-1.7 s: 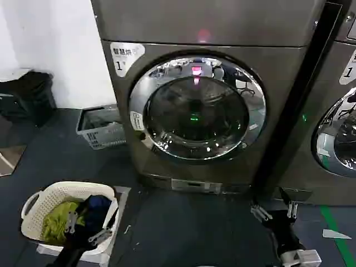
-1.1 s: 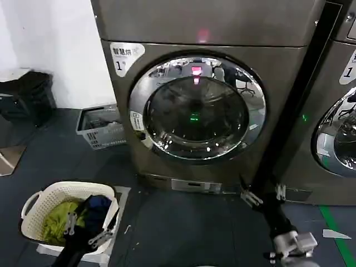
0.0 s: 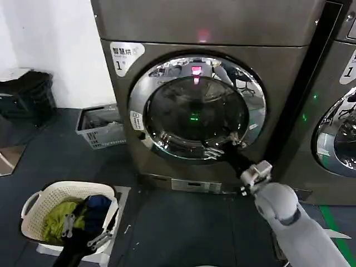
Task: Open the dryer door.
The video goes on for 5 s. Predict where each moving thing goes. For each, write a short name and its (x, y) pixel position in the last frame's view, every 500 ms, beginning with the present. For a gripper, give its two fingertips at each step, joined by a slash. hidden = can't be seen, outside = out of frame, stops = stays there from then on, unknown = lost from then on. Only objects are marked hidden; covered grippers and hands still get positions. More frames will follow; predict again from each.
round glass dryer door with chrome rim: (197, 109) (197, 109) (197, 109) (197, 109) (197, 109) (197, 109) (196, 111) (194, 116) (193, 124) (192, 133) (196, 142)
robot's left gripper: (94, 193)/(121, 207) (93, 193)/(119, 206) (92, 192)/(119, 206) (92, 192)/(118, 205) (91, 191)/(118, 204) (91, 192)/(118, 204) (91, 192)/(118, 205) (89, 190)/(116, 202) (75, 180)/(102, 189) (75, 155)/(100, 167) (94, 144)/(115, 156)
robot's right gripper: (190, 131)/(208, 120) (172, 128)/(189, 115) (156, 127)/(173, 113) (139, 126)/(156, 111) (128, 125)/(143, 111) (120, 124)/(134, 109) (112, 138)/(125, 120) (112, 153)/(121, 132) (120, 171)/(123, 145) (132, 195)/(128, 165) (156, 224)/(142, 190)

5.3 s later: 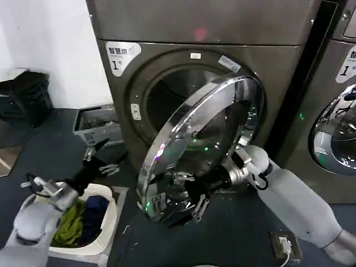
round glass dryer door with chrome rim: (199, 148) (196, 140) (202, 149) (221, 164) (262, 163) (303, 162) (328, 161) stops
robot's left gripper: (110, 138)/(128, 151) (139, 129)/(155, 145) (169, 134)/(183, 152) (202, 140)/(215, 163) (252, 154)/(264, 181) (308, 168)/(322, 198) (330, 162)/(345, 193) (325, 156)/(340, 184) (332, 157)/(354, 188) (172, 158)/(190, 171) (109, 174)/(127, 184)
robot's right gripper: (170, 230)/(153, 196) (194, 204)/(182, 173) (248, 207)/(240, 175) (330, 237)/(333, 199) outside outside outside stops

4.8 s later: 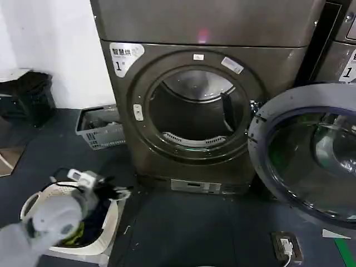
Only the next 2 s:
robot's left gripper: (128, 166)/(146, 177) (81, 192)/(102, 197) (59, 204)/(82, 200) (55, 206)/(77, 200) (60, 214)/(82, 207)

